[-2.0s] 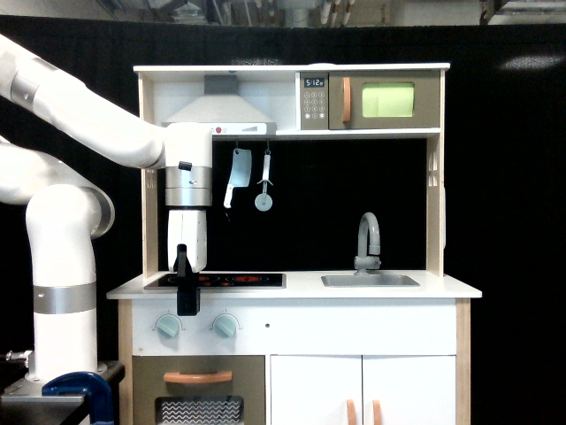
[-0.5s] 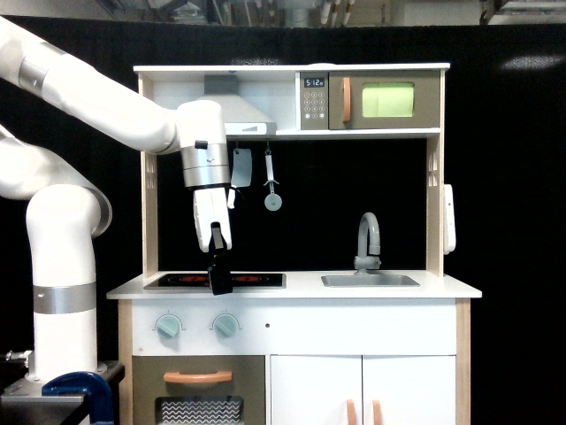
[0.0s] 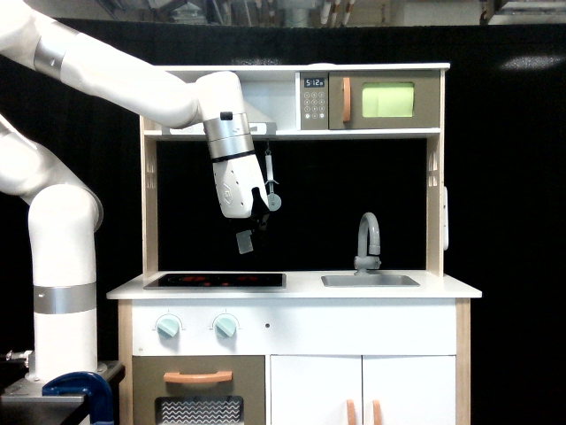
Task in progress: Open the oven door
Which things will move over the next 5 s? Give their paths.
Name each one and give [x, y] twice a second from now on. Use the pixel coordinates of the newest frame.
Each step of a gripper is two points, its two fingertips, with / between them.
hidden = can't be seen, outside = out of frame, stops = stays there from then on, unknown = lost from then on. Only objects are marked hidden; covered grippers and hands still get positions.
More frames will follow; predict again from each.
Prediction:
gripper: [239, 253]/[260, 256] [268, 236]/[305, 240] [293, 221]/[338, 227] [301, 201]/[347, 206] [308, 180]/[353, 185] [311, 164]/[356, 168] [316, 149]/[360, 152] [322, 130]/[366, 133] [327, 111]/[369, 114] [327, 101]/[367, 104] [328, 100]/[368, 102]

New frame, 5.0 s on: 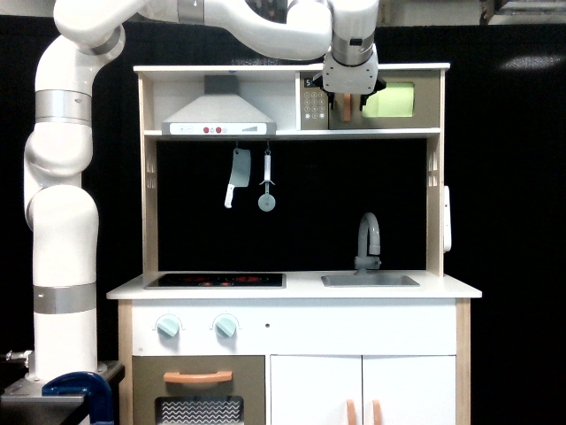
microwave door with orange handle: [384, 100] [384, 100] [384, 100] [384, 100] [387, 99] [390, 97] [398, 96] [404, 94] stops
gripper: [328, 100]/[368, 102] [328, 100]/[368, 103] [341, 103]/[352, 104] [347, 104]/[347, 104] [352, 103]/[352, 103] [362, 102]/[362, 102] [377, 98]/[377, 98] [391, 96]/[391, 96] [398, 93]/[398, 93] [384, 89]/[417, 90] [375, 87]/[421, 90]

